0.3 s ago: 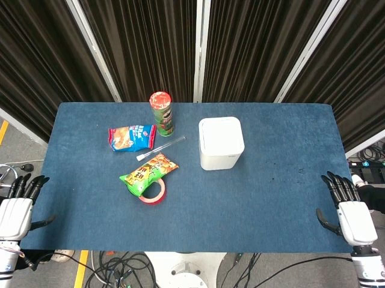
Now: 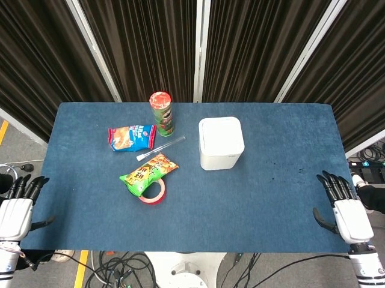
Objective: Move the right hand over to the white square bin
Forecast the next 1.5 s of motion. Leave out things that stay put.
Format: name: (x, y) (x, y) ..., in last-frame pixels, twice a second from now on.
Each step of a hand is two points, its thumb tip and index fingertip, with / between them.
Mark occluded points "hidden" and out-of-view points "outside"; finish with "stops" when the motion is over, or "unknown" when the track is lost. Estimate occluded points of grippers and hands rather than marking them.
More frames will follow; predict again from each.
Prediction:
right robot hand: (314, 209)/(317, 175) (273, 182)/(265, 154) (242, 166)/(230, 145) (244, 162)/(234, 136)

